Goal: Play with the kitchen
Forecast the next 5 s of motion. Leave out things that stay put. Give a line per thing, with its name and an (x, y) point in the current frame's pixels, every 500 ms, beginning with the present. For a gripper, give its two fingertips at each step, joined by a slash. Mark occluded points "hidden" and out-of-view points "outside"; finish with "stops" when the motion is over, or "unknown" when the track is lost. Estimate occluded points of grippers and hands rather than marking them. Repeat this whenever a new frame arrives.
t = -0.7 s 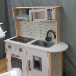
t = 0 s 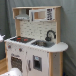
gripper: (0, 29)/(4, 34) outside/(2, 36) outside/(0, 39) outside outside/(0, 45) outside/(3, 47) (2, 46)/(7, 47) (4, 46)/(9, 47) (6, 47)/(11, 48) stops

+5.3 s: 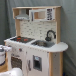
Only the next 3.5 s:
gripper: (6, 46)/(11, 47) (6, 46)/(11, 47) (9, 46)/(9, 46) stops

